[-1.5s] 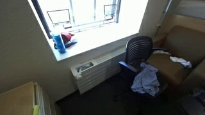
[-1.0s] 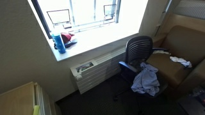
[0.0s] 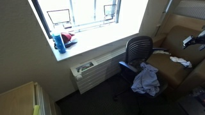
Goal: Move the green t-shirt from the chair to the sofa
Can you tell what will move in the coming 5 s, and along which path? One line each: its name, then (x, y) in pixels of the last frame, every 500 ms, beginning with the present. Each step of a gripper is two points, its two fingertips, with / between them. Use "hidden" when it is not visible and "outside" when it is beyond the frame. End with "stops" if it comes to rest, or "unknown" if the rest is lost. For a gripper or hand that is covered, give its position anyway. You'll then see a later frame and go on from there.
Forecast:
gripper: (198, 49)/(184, 48) (190, 68)/(177, 67) (168, 67)/(158, 68) (162, 67)/(152, 66) (150, 74)/(141, 71) (148, 73)/(140, 69) (145, 68)/(139, 62) (144, 68)/(138, 63) (143, 74)/(137, 69) stops

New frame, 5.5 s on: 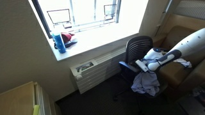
dark green t-shirt: (138, 66) (138, 66) (138, 66) (139, 64) (143, 54) (146, 50) (155, 39) (165, 31) (171, 31) (194, 33) (195, 53)
gripper: (141, 73)/(136, 67) (140, 73)/(137, 70) (139, 71)/(138, 71) (140, 54)/(140, 54) (149, 33)/(149, 33) (156, 28)/(155, 28) (168, 8)/(168, 8) outside outside outside outside

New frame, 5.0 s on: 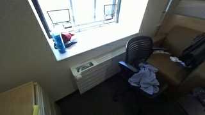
dark green t-shirt: (195, 53) (194, 67) (193, 66) (188, 63) (188, 67) (190, 68) (190, 69) (191, 69) (192, 69) stops

